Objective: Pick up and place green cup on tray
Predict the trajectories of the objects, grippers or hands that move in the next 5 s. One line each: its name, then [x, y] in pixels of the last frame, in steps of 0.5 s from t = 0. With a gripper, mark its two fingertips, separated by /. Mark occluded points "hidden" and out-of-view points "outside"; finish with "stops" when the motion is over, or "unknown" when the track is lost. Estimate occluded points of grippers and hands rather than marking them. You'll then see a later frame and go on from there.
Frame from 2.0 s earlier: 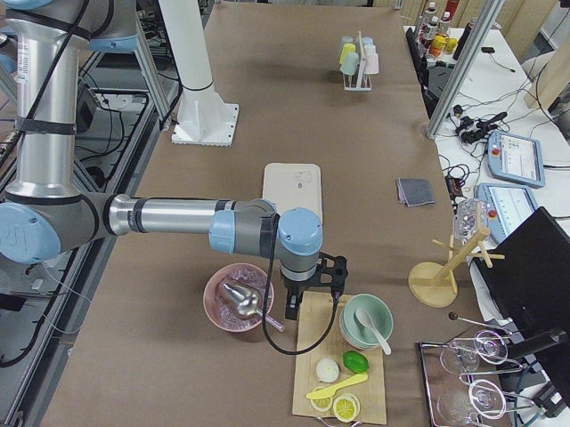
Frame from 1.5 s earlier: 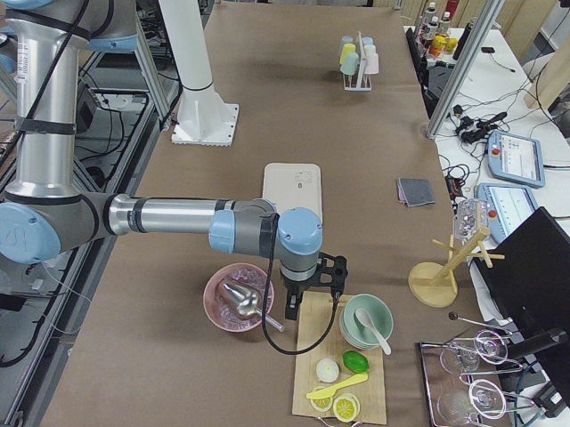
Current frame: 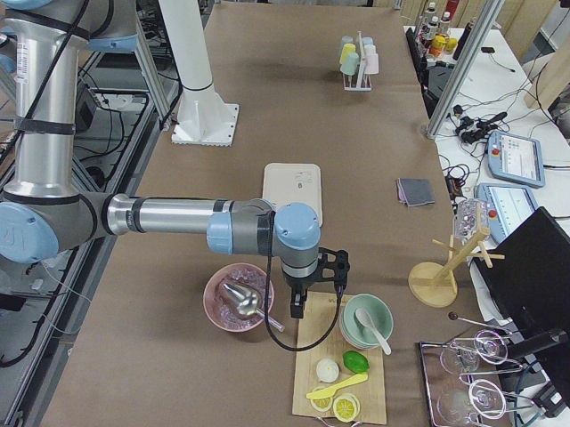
robot's left gripper: outside outside outside outside outside/[335, 7] [334, 19]/[335, 28] [331, 31]/[329, 40] [326, 44]/[322, 52] [330, 53]/[315, 61] [335, 58]/[318, 64] [339, 56]/[326, 57]
robot's right gripper: [304, 278]/[300, 311] [305, 277]/[302, 310] [306, 277]/[303, 310] [310, 269]/[308, 303] [311, 246]/[310, 276] [311, 217]/[309, 244] [307, 216]/[305, 242] [300, 213]/[298, 237] [295, 216]/[294, 237] [295, 219]/[295, 236] [296, 222]/[295, 234]

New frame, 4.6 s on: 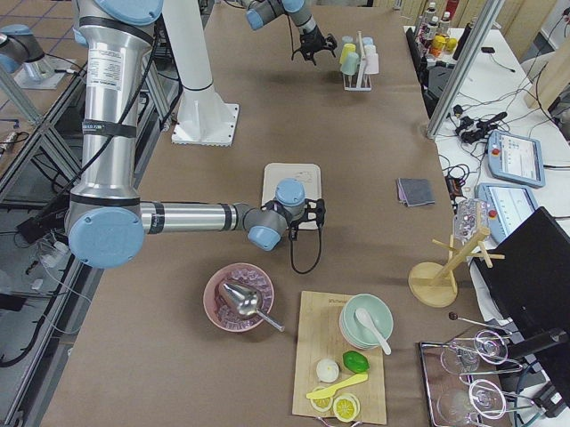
cream tray: [292, 196] [292, 196] [292, 196] [292, 196] [293, 194] [296, 184] [305, 163] [315, 141] [318, 128] [318, 122] [319, 123]
robot's left gripper: [336, 58]/[320, 63] [338, 57]/[326, 56] [337, 60]/[327, 56] [339, 62]/[331, 54] [340, 67]/[333, 59] [346, 66]/[338, 57] [351, 70]/[344, 61] [354, 69]/[347, 61] [356, 67]/[348, 58] stops
robot's right gripper: [296, 219]/[295, 236] [296, 222]/[295, 233] [295, 222]/[295, 234] [296, 221]/[296, 232] [297, 225]/[297, 227] [297, 223]/[297, 224] [307, 203]/[307, 204] [322, 162]/[322, 163] [320, 146]/[320, 147] stops

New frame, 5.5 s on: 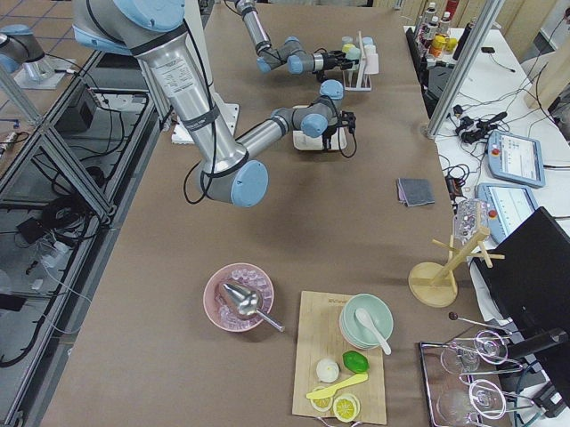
green cup: [352, 58] [352, 54] [352, 51] [352, 48] [352, 47] [353, 46] [347, 62] [335, 86] [322, 100] [317, 109] [318, 115]
robot's left gripper: [358, 62]/[353, 55] [358, 59]/[352, 53] [358, 57]/[353, 51] [361, 47]/[356, 41] [363, 32]/[358, 26] [363, 33]/[360, 34] [358, 61]/[351, 71] [344, 91]/[332, 101] [327, 109]/[313, 114] [321, 118]/[307, 120] [323, 123]/[309, 125]
robot's right gripper: [325, 151]/[325, 151] [324, 154]/[324, 155] [324, 155]/[324, 156] [324, 152]/[324, 158] [328, 144]/[329, 160] [342, 158]/[345, 176] [344, 195]/[350, 216] [312, 259]/[318, 286] [287, 284]/[288, 315] stops

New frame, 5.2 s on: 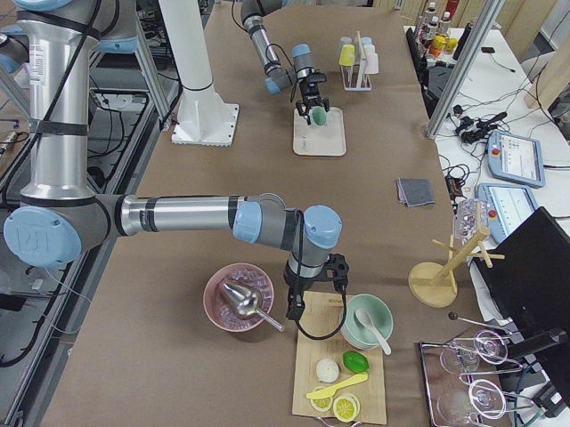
robot's left gripper: [324, 124]/[310, 126] [324, 127]/[311, 129] [323, 128]/[310, 131] [325, 127]/[309, 130] [326, 125]/[308, 128] [326, 120]/[308, 123] [331, 111]/[313, 115] [360, 90]/[343, 98] [375, 58]/[360, 71] [384, 16]/[374, 32] outside/[381, 0]
robot's right gripper: [289, 284]/[290, 315] [292, 278]/[290, 309] [295, 272]/[290, 303] [296, 272]/[291, 303] [296, 272]/[292, 303] [296, 272]/[292, 303] [296, 272]/[292, 303] [297, 273]/[292, 303] [298, 273]/[294, 304] [303, 275]/[298, 306] [313, 283]/[308, 314]

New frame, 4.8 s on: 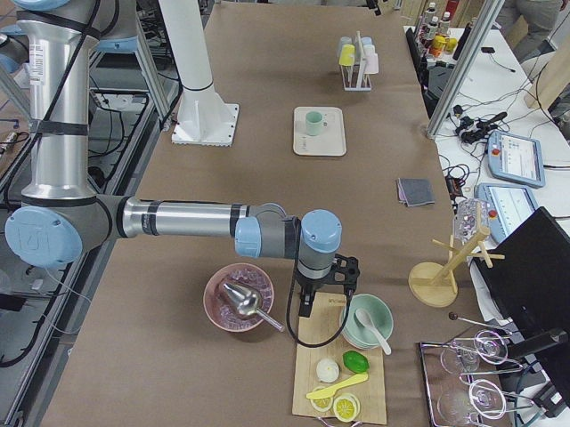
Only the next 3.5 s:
robot's left gripper: [386, 1]/[380, 13] outside outside outside outside stops

